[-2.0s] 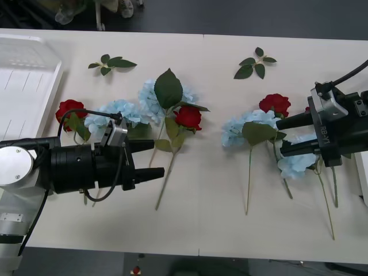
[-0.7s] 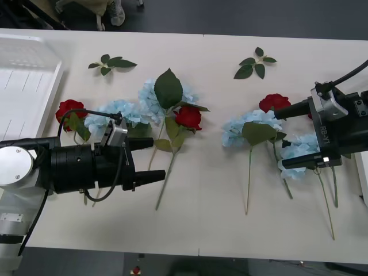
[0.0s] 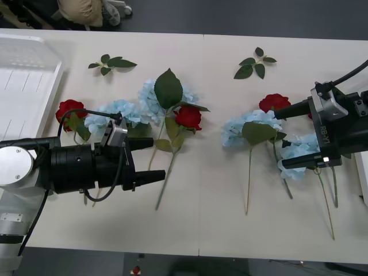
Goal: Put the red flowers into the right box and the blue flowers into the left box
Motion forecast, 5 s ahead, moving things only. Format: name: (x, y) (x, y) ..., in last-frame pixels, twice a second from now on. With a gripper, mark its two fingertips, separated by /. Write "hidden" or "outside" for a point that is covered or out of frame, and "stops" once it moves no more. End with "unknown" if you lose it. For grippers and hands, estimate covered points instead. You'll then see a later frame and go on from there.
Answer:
robot's left gripper: (164, 172)/(154, 144) (164, 172)/(154, 144) (164, 172)/(154, 144) (164, 172)/(154, 144) (162, 164)/(153, 136) (95, 147)/(74, 143) (87, 138)/(61, 144) (81, 145)/(52, 150) (96, 150)/(68, 153) (85, 155)/(80, 155) (80, 153)/(80, 153)
robot's right gripper: (283, 160)/(276, 117) (283, 160)/(276, 117) (283, 160)/(276, 117) (283, 160)/(276, 117) (284, 167)/(278, 125) (315, 128)/(333, 114) (349, 105)/outside (353, 116)/outside (333, 124)/(362, 130) (322, 131)/(343, 135) (330, 134)/(337, 136)

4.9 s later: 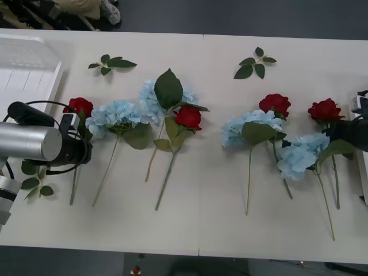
red rose: (78, 137) (56, 115) (125, 79) (204, 51) (254, 53) (271, 49) stops
red rose: (331, 141) (348, 138) hidden hidden hidden hidden hidden hidden hidden hidden hidden
robot's left gripper: (82, 154)/(82, 154) (62, 131)/(61, 131) (120, 88)/(119, 88) (199, 87)/(198, 87) (253, 91)/(253, 91) (272, 90)/(272, 90) stops
robot's right gripper: (326, 134)/(338, 136) (347, 129)/(347, 129) outside outside outside outside outside outside/(364, 127) (305, 137)/(296, 121) (259, 135)/(250, 118) (223, 128)/(220, 121)

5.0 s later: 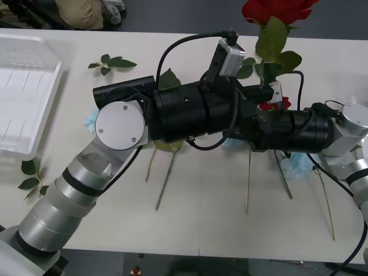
red rose: (272, 49) (288, 49) (304, 49) (345, 26) hidden hidden hidden hidden hidden hidden hidden
blue hydrangea: (117, 135) (117, 135) (117, 135) (117, 135) (117, 135) (117, 135) (119, 135) (92, 110) hidden (3, 118) (3, 118)
robot's left gripper: (272, 90)/(272, 90) (277, 96)/(264, 82) (284, 101)/(256, 74) (156, 105)/(144, 90) (111, 168)/(92, 155) (124, 171)/(104, 154) (118, 154)/(114, 150) (100, 139)/(100, 139) outside outside (41, 103)/(18, 85)
robot's right gripper: (223, 128)/(220, 121) (224, 123)/(224, 122) (240, 118)/(240, 117) (330, 117)/(329, 116) outside outside outside outside outside (327, 168)/(351, 162) (305, 171)/(326, 163)

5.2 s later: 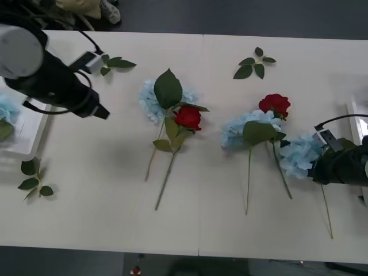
red rose: (177, 146) (177, 146) (177, 146) (177, 147) (178, 157) stops
blue hydrangea: (165, 113) (165, 113) (165, 113) (164, 111) (147, 96) (9, 50) (7, 64) (5, 78) (5, 85) stops
blue hydrangea: (314, 169) (311, 154) (328, 125) (312, 92) (288, 80) (274, 77) (267, 75) (260, 74) (257, 72) stops
robot's left gripper: (106, 114)/(81, 99) (151, 147)/(135, 122) (165, 145)/(148, 125) (161, 136)/(156, 131) (134, 114)/(134, 114) outside outside (22, 106)/outside (149, 123)/(139, 105) (223, 139)/(214, 112) (255, 165)/(244, 138)
robot's right gripper: (304, 172)/(322, 165) (310, 155)/(310, 155) (320, 133)/(321, 133) (291, 98)/(292, 98) (265, 87)/(265, 86) (255, 85)/(255, 85) (257, 85)/(257, 85) (235, 85)/(235, 84) stops

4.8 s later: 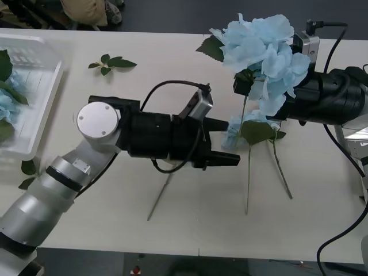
red rose: (277, 135) (277, 135) (277, 135) (277, 135) (277, 135) (277, 135) (276, 135) (274, 135) (282, 130) (325, 110) hidden
blue hydrangea: (257, 70) (257, 70) (256, 76) (155, 34) (37, 37) (12, 80) (20, 110) (17, 108) stops
robot's left gripper: (238, 157)/(228, 127) (255, 149)/(249, 137) (231, 128)/(231, 128) (161, 89)/(161, 88) outside outside outside (18, 93)/(24, 75) (152, 130)/(139, 110) (185, 189)/(166, 165) (176, 193)/(154, 172)
robot's right gripper: (235, 83)/(235, 82) (235, 83)/(235, 82) (236, 82)/(235, 80) (239, 94)/(233, 70) (275, 124)/(270, 108) (275, 124)/(291, 124) (263, 139)/(285, 138) (261, 138)/(273, 136) (265, 137)/(265, 137) (353, 108)/(354, 108) outside

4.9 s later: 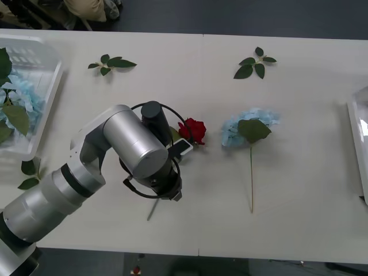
red rose: (178, 157) (178, 157) (180, 157) (181, 154) (158, 98) (212, 61) (271, 43) (272, 43) stops
robot's left gripper: (178, 196)/(156, 173) (171, 187)/(149, 168) (168, 183)/(158, 171) (162, 175)/(162, 175) (134, 127)/(134, 127) (218, 95)/(218, 95) (266, 87)/(266, 87) (266, 87)/(266, 87) (266, 87)/(266, 87) (266, 87)/(266, 86) (271, 90)/(261, 81)
robot's right gripper: outside outside outside (330, 131)/(353, 125) (262, 159)/(284, 150) (238, 153)/(261, 148) (264, 137)/(283, 132) (297, 144)/(309, 130) (255, 132)/(268, 113) (236, 121)/(238, 118) (239, 118)/(239, 118)

